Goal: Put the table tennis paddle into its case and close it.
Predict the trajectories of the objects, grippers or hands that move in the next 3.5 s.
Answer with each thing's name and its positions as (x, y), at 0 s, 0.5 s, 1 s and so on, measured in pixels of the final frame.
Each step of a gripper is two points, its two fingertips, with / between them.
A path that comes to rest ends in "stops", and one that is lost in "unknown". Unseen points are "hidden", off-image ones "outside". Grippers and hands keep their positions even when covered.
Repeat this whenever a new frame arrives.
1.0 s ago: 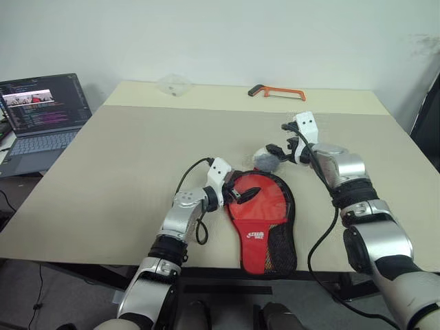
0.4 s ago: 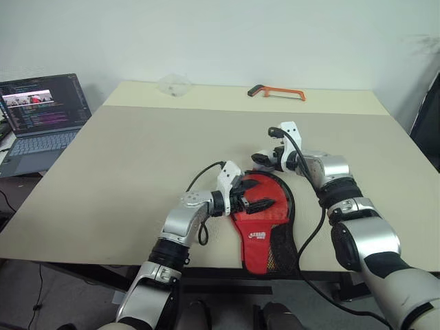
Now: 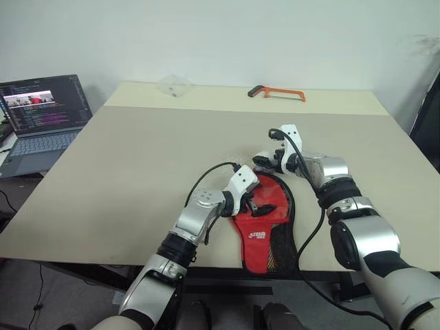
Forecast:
fluffy grey-white pom-pom zipper charm: (265, 162) (267, 162) (296, 159) (328, 193) (335, 252) hidden (322, 274) (325, 258)
red and black paddle case: (265, 221) (265, 222) (267, 222) (273, 223) stops
left gripper: (276, 206)/(262, 187) (281, 208)/(264, 190) (285, 210)/(267, 190) (286, 213)/(269, 192) stops
right gripper: (252, 159)/(260, 160) (259, 162)/(264, 159) (291, 158)/(296, 156) (325, 196)/(329, 190) (334, 263)/(337, 253) outside (320, 285)/(323, 272) (324, 267)/(328, 249)

